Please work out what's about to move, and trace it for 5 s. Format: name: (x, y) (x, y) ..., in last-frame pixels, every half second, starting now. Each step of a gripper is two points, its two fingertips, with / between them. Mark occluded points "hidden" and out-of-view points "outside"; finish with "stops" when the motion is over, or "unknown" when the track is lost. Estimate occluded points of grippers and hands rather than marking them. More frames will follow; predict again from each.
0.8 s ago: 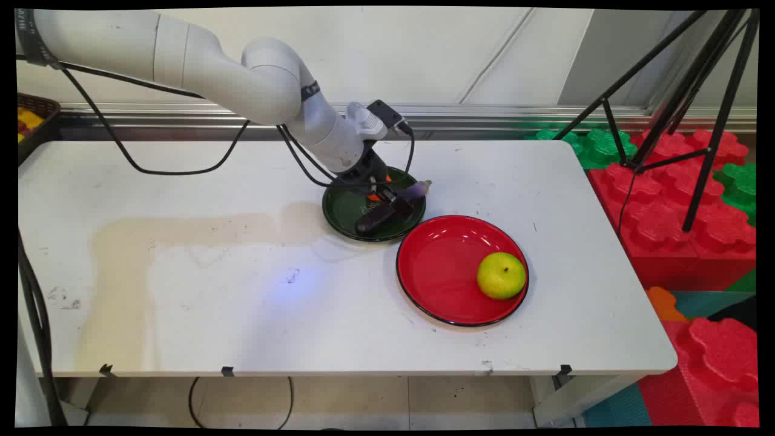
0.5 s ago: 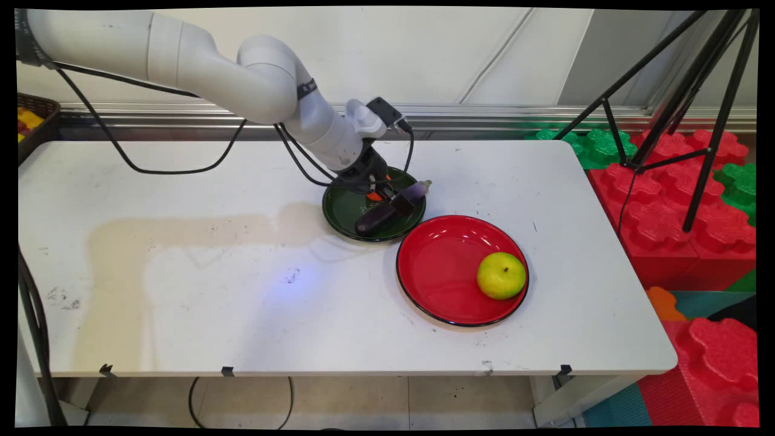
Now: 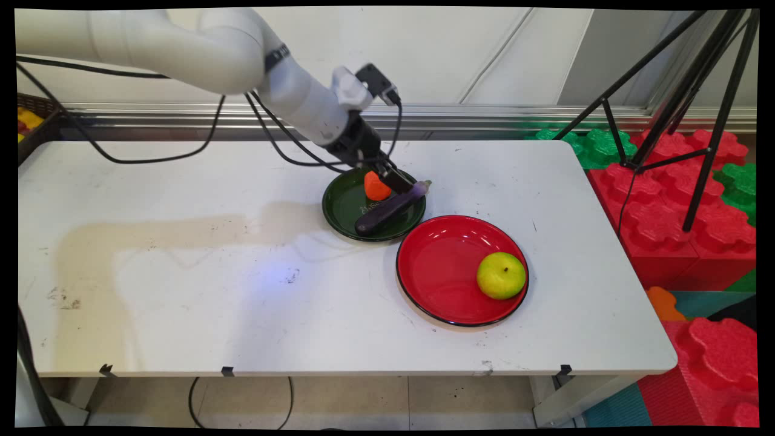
orange fruit: (378, 185) (378, 185) (378, 185) (378, 185) (378, 185) (378, 185) (377, 181) (378, 165) (387, 144) (405, 149) (425, 176)
black robot gripper: (404, 193)/(411, 185) (374, 172)/(383, 166) (354, 159)/(365, 154) (367, 173)/(374, 166) (380, 184)/(386, 175) (381, 193)/(385, 179) (379, 190)/(382, 174) (378, 174)/(382, 157) (386, 155)/(391, 136) (404, 162)/(409, 140) (426, 189)/(430, 166)

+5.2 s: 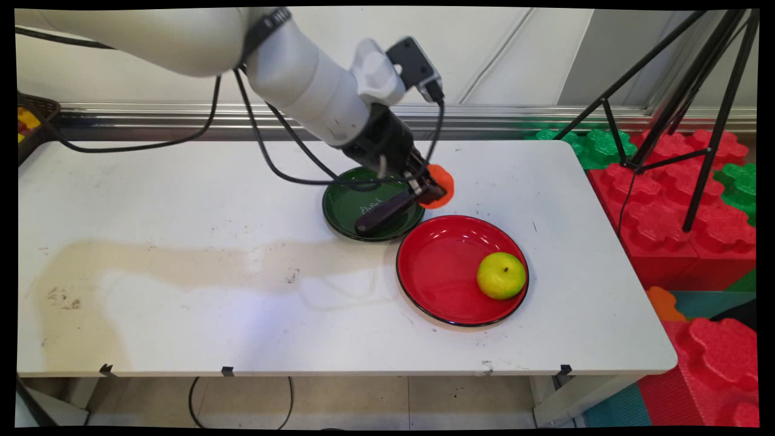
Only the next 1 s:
orange fruit: (434, 187) (443, 217) (440, 251)
black robot gripper: (435, 200)/(438, 177) (445, 230)/(448, 207) (442, 264)/(444, 241)

